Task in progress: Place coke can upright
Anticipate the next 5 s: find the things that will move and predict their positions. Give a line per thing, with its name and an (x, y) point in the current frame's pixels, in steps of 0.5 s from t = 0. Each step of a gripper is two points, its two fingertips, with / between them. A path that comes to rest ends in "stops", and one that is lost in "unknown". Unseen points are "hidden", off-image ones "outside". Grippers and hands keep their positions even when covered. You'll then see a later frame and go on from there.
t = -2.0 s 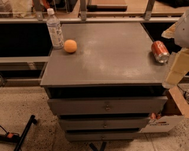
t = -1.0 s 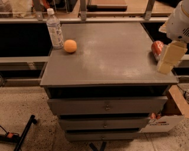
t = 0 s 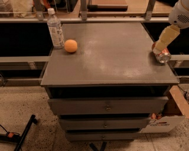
red coke can: (160, 52) (160, 52) (160, 52) (160, 52) (160, 52) (160, 52) (160, 52) (160, 53) (160, 53) (161, 50) (161, 44)
robot gripper: (156, 52)/(171, 23) (152, 50)/(174, 26) (148, 47)/(177, 29) (145, 46)/(179, 33) (144, 49)/(178, 39) (142, 52)/(174, 44) (141, 54)/(169, 49) (145, 55)/(163, 49) (148, 54)/(161, 49) (148, 51)/(161, 46) (148, 46)/(160, 40)

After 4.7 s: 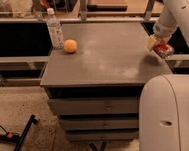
red coke can: (162, 48) (161, 42) (155, 37) (146, 34) (142, 34) (139, 34) (137, 36) (135, 35) (135, 35) (135, 37) (137, 42)
robot gripper: (149, 50)/(162, 44) (148, 44)/(159, 37) (142, 39)/(151, 31) (134, 36)/(141, 27) (131, 35)/(137, 25) (130, 34)/(134, 25) (131, 33)/(134, 25) (130, 30)/(133, 25) (129, 30)/(133, 25) (130, 33)/(134, 27) (132, 38)/(136, 31)

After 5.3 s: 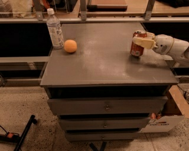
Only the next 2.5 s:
robot gripper: (133, 40)/(137, 33) (134, 41)/(137, 34) (135, 43)/(138, 35) (135, 47)/(139, 34) (140, 50)/(145, 31) (144, 51)/(150, 30)

